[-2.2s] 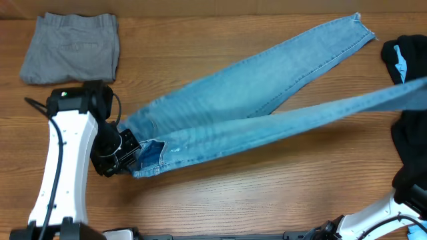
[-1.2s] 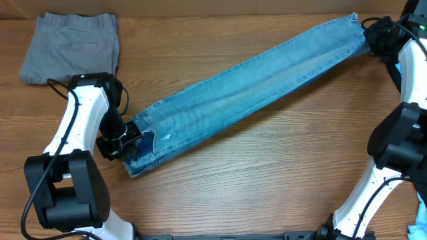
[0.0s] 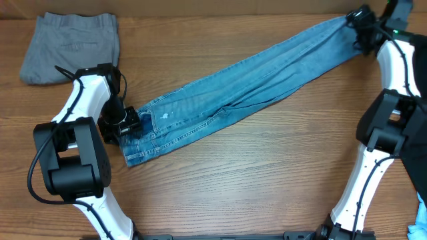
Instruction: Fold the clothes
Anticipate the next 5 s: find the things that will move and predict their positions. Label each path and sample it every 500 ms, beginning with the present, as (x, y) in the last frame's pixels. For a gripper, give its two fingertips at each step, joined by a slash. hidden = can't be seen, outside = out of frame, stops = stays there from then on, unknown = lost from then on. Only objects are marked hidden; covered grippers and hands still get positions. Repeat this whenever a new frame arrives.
blue jeans: (237, 94) (232, 95) (231, 95) (238, 101) (246, 105) (249, 105) stops
robot's left gripper: (119, 145)/(138, 137) (102, 112)/(122, 102) (100, 98)/(123, 87) (104, 109)/(128, 100) (132, 110)/(137, 109) (117, 112)/(128, 105) (119, 90)/(132, 81) (117, 91)/(133, 83) (113, 92)/(132, 84) stops
robot's right gripper: (348, 15)/(361, 39) (342, 49)/(359, 70) (328, 55)/(331, 58) (353, 82)/(356, 85) (357, 72)/(376, 88) (294, 72)/(312, 81) (242, 103)/(261, 100) (271, 80)/(301, 73) (229, 120)/(256, 123) (227, 118)/(251, 129) (223, 122)/(242, 137)

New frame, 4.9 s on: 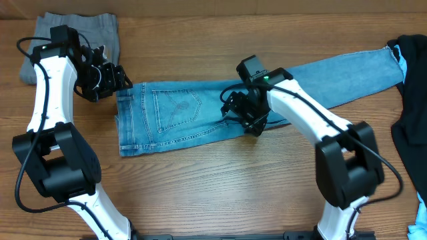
blue jeans: (250, 104) (250, 107) (254, 110) (258, 112) (258, 112) (258, 112) (258, 112) (255, 113) (229, 106) (186, 91) (186, 92)
robot's left gripper: (113, 94)/(132, 86) (113, 93)/(132, 86) (114, 99)/(133, 90) (119, 117)/(137, 107) (128, 140)/(145, 131) (123, 125)/(136, 109) (128, 139)/(145, 124) (141, 138)/(153, 133) (100, 107)/(100, 107) (75, 77)/(75, 77) (83, 77)/(83, 77)
robot's right gripper: (223, 117)/(245, 133) (235, 141)/(235, 141) (262, 156)/(269, 159) (244, 102)/(260, 108) (238, 106)/(255, 110) (235, 99)/(251, 103) (273, 79)/(288, 90) (318, 70)/(330, 84) (346, 72)/(358, 88) (339, 82)/(354, 97) (329, 97)/(331, 98)

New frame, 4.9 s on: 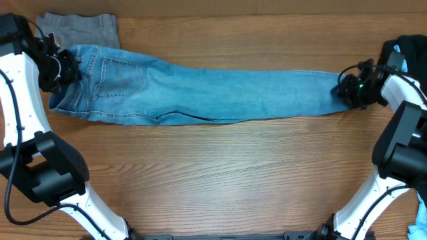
blue jeans: (186, 92) (217, 81) (223, 77) (199, 80) (177, 77) (169, 78) (171, 79) (173, 80) (179, 77) (189, 70) (196, 68)
robot's left gripper: (81, 78)/(81, 78) (95, 77)/(95, 77) (114, 67)/(118, 65) (99, 72)/(128, 61) (87, 74)/(116, 61) (78, 75)/(107, 62) (85, 80)/(112, 67) (102, 92)/(125, 81) (129, 86)/(130, 86) (148, 39)/(149, 39) (203, 57)/(221, 55)
robot's right gripper: (330, 93)/(336, 97) (371, 84)/(371, 84) (350, 50)/(350, 50) (258, 28)/(258, 29) (168, 54)/(168, 54) (119, 68)/(138, 57) (203, 51)/(227, 55) (270, 32)/(294, 44) (287, 28)/(310, 39) (327, 22)/(349, 36) (329, 22)/(351, 37)

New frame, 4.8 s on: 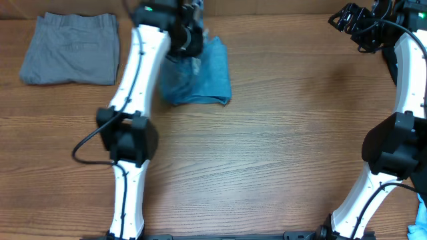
blue jeans: (195, 67) (197, 70) (197, 70) (197, 70) (196, 70) (199, 71) (188, 59) (125, 45) (88, 43) (86, 46) (84, 47)
folded gray trousers: (72, 49) (72, 49) (72, 49) (72, 49) (72, 49) (72, 49) (72, 49) (67, 50) (61, 51) (58, 52) (55, 53)
robot's left gripper: (196, 50)/(197, 50) (192, 58)/(220, 54) (150, 59)/(176, 47) (169, 74)/(189, 64) (149, 75)/(172, 64) (160, 73)/(182, 64) (171, 67)/(172, 66) (86, 33)/(87, 32) (42, 46)/(62, 27) (52, 45)/(69, 30) (61, 21)/(103, 12)
robot's right gripper: (329, 21)/(351, 36) (327, 24)/(349, 38) (306, 28)/(330, 38) (303, 29)/(327, 37) (303, 29)/(327, 37) (303, 28)/(327, 37) (303, 28)/(327, 37) (303, 28)/(327, 37) (302, 28)/(325, 37) (302, 27)/(326, 37) (334, 4)/(369, 10)

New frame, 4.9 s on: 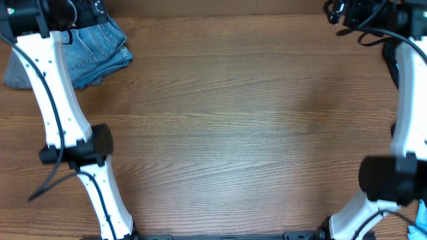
robot's left gripper: (66, 20)/(103, 11) (60, 13)/(110, 6) (61, 14)/(110, 6) (60, 14)/(110, 6) (60, 14)/(110, 6) (62, 16)/(111, 8) stops
robot's right gripper: (326, 7)/(357, 14) (348, 5)/(389, 8) (345, 2)/(386, 4) (323, 30)/(356, 35) (353, 30)/(401, 21) (364, 105)/(416, 106) (336, 138)/(381, 136) (320, 133)/(358, 131) (321, 133)/(357, 136) stops

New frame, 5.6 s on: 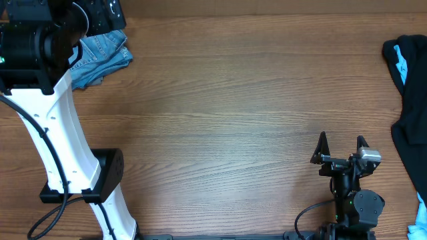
robot's left gripper: (67, 14)/(114, 4) (40, 16)/(93, 3) (7, 26)/(66, 7) (66, 67)/(108, 53) (82, 131)/(119, 120) (103, 143)/(139, 137) stops

